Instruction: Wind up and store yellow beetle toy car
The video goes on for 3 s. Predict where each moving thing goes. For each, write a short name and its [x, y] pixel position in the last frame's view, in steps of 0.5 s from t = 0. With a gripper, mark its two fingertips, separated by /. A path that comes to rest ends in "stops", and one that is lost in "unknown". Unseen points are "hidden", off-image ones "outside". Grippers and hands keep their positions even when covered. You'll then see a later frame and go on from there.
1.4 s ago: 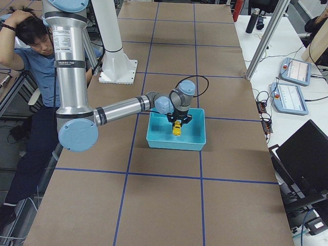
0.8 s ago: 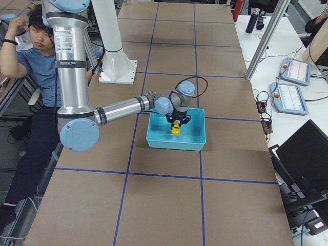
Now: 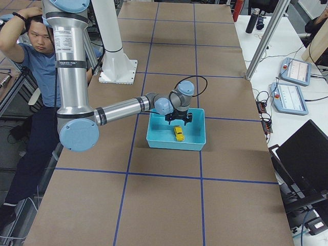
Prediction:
robot's right gripper: [171, 123]/[185, 124] [180, 112]/[194, 117] [196, 118]/[204, 131] [189, 156]/[189, 174] [186, 160]/[185, 178] [189, 157]/[187, 175] [189, 157]/[186, 175]

